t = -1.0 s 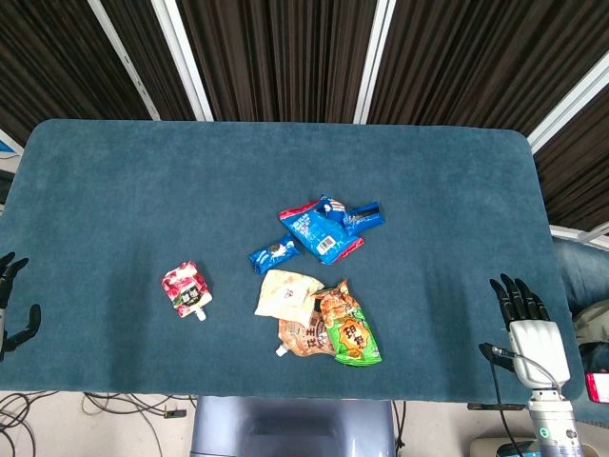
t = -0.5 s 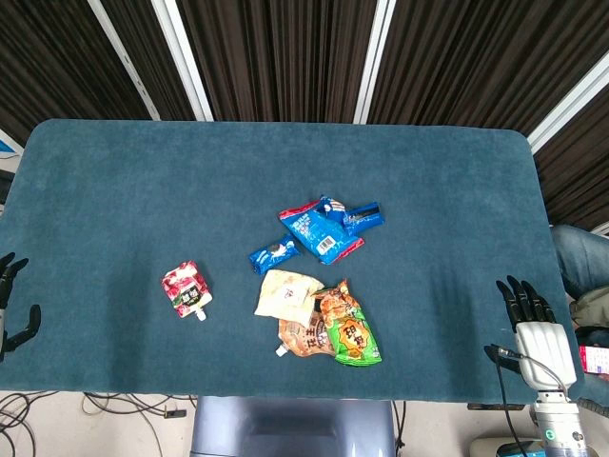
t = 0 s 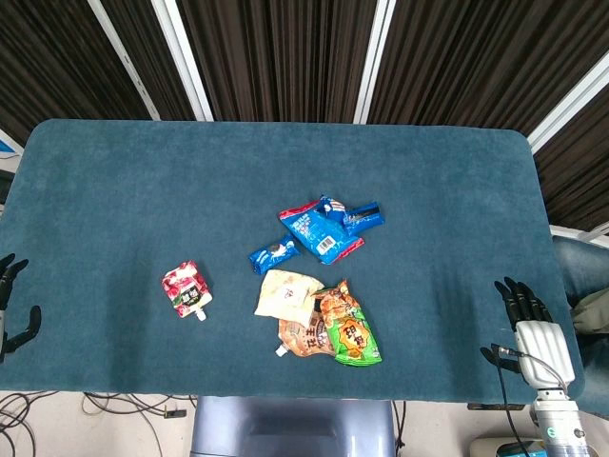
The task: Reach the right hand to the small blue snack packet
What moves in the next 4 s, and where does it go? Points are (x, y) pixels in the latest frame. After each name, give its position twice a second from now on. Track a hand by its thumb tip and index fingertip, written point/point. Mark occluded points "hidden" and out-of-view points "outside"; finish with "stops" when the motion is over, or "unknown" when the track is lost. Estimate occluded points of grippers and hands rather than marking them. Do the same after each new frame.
small blue snack packet: (363, 218) (363, 218) (363, 218) (363, 218) (363, 218) (363, 220) (361, 223) (368, 220) (382, 217)
right robot hand: (481, 348)/(495, 282) (475, 313)/(482, 246) (435, 271)/(433, 208) (398, 256)/(394, 199) (372, 250)/(367, 201) (360, 244)/(353, 209) (358, 243)/(352, 212) (364, 239)/(359, 209) (387, 235)/(388, 206)

